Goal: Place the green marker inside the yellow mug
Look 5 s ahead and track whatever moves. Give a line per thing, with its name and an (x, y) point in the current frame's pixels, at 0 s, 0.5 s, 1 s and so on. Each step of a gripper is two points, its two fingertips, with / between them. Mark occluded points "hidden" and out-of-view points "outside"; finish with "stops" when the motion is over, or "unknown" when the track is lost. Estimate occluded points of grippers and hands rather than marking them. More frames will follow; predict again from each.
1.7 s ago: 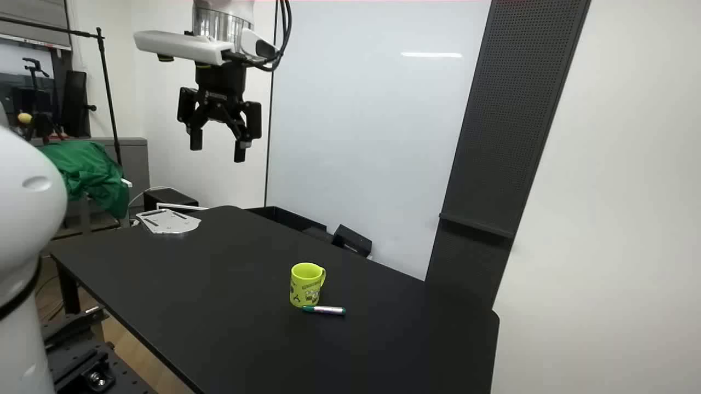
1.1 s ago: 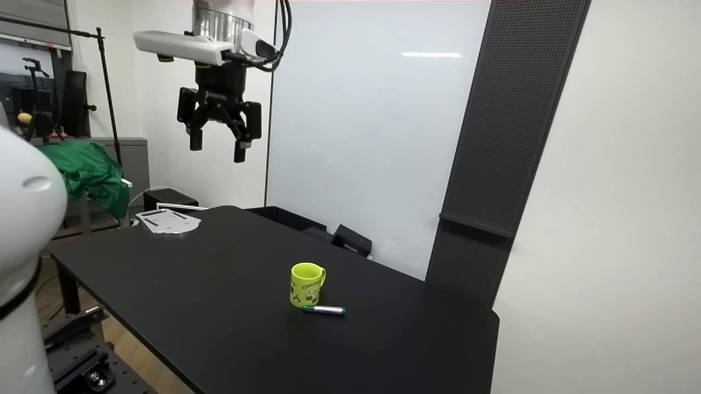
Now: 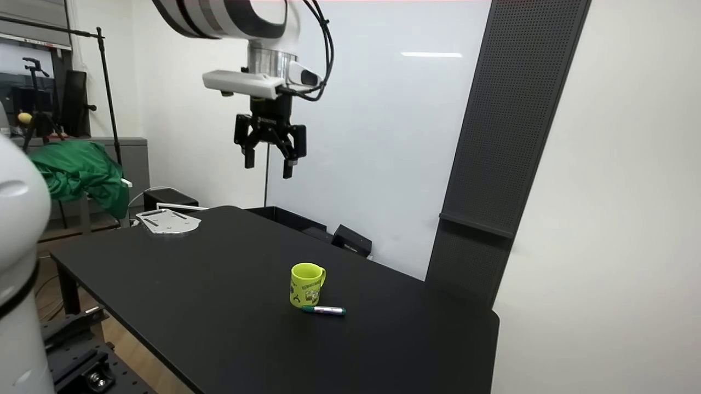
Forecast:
gripper: (286, 176)/(251, 167) (331, 200)/(300, 192) (358, 217)/(334, 208) (361, 229)/(346, 218) (351, 239)/(347, 225) (350, 240)/(346, 226) (350, 249)/(347, 234) (350, 275)/(350, 260) (345, 295)/(347, 279) (339, 300)/(341, 284) (336, 306)/(338, 289)

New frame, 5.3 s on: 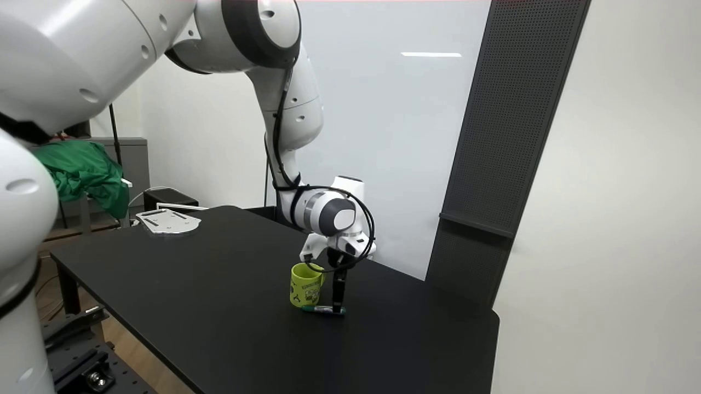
green marker: (324, 310) (324, 310) (324, 310) (324, 310) (324, 310) (324, 310) (324, 310) (327, 309) (340, 297) (347, 279) (348, 266)
gripper: (337, 310)/(339, 292) (336, 311)/(339, 293) (336, 312)/(338, 294) (335, 313)/(337, 295) (335, 314)/(337, 296) (335, 318)/(338, 300) (335, 319)/(336, 308) (337, 315)/(338, 310) (351, 301)/(351, 297) (362, 281)/(362, 278) (360, 265)/(359, 262)

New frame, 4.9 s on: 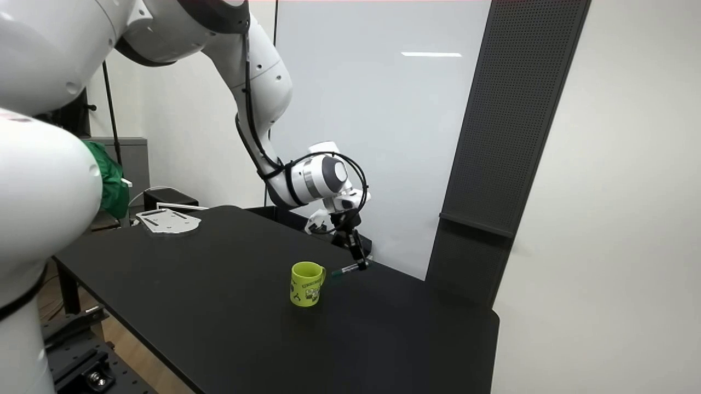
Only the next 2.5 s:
green marker: (350, 268) (340, 260) (332, 261) (323, 263) (315, 267) (310, 280)
gripper: (363, 268)/(363, 265) (350, 258)/(350, 256) (344, 251)/(343, 248) (336, 254)/(335, 252) (323, 261)/(321, 260) (321, 261)/(318, 257)

